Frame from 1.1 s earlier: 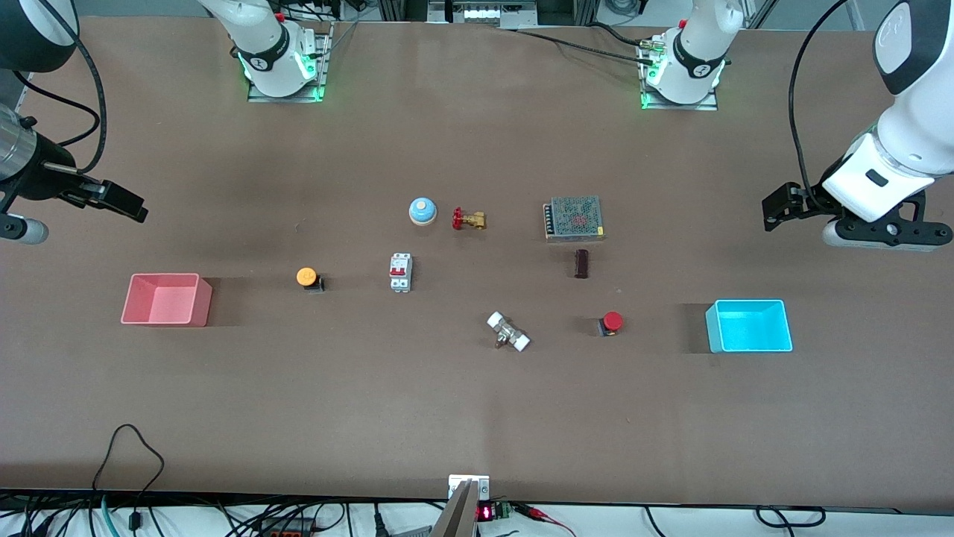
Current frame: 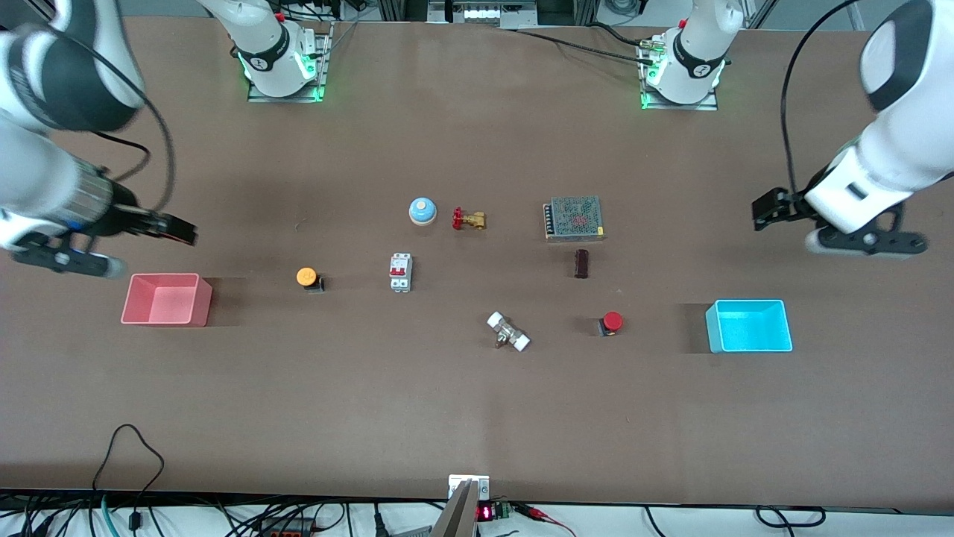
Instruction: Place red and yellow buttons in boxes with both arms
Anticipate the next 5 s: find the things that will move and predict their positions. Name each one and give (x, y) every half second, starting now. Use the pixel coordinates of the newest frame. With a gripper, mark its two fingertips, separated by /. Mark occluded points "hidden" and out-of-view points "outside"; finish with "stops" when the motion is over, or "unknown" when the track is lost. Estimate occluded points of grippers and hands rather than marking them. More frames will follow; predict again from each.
yellow push button: (310, 279) (310, 279) (310, 279) (310, 279) (310, 279) (310, 279) (310, 279) (226, 285) (137, 292) (147, 297) (161, 302)
robot's left gripper: (756, 226)/(812, 230) (682, 268)/(731, 264) (606, 321)/(648, 314) (593, 329)/(633, 324) (595, 331)/(618, 327) (614, 337)/(630, 334) (739, 328)/(759, 329) (744, 325)/(762, 326) (734, 329)/(751, 329) (733, 330)/(775, 332) (758, 298)/(808, 301)
robot's right gripper: (142, 231)/(192, 240) (236, 263)/(279, 266) (270, 270)/(313, 271) (287, 282)/(327, 283) (286, 283)/(326, 283) (291, 282)/(327, 282) (302, 284)/(319, 284) (233, 294)/(253, 296) (127, 297)/(147, 297) (154, 311)/(172, 311) (163, 309)/(181, 309)

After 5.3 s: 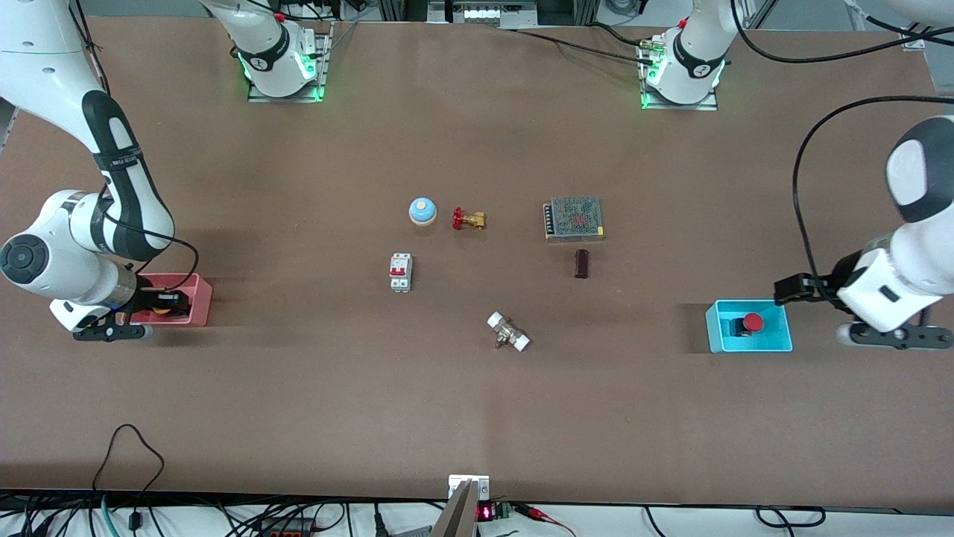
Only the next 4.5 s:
robot's left gripper: (778, 300)/(832, 303) (802, 281)/(861, 283) (784, 217)/(842, 220) (787, 214)/(846, 217) (791, 219)/(850, 222) stops
robot's right gripper: (162, 309)/(185, 308) (139, 310)/(181, 309) (110, 275)/(160, 274) (73, 205)/(134, 203) (77, 196)/(137, 197) stops

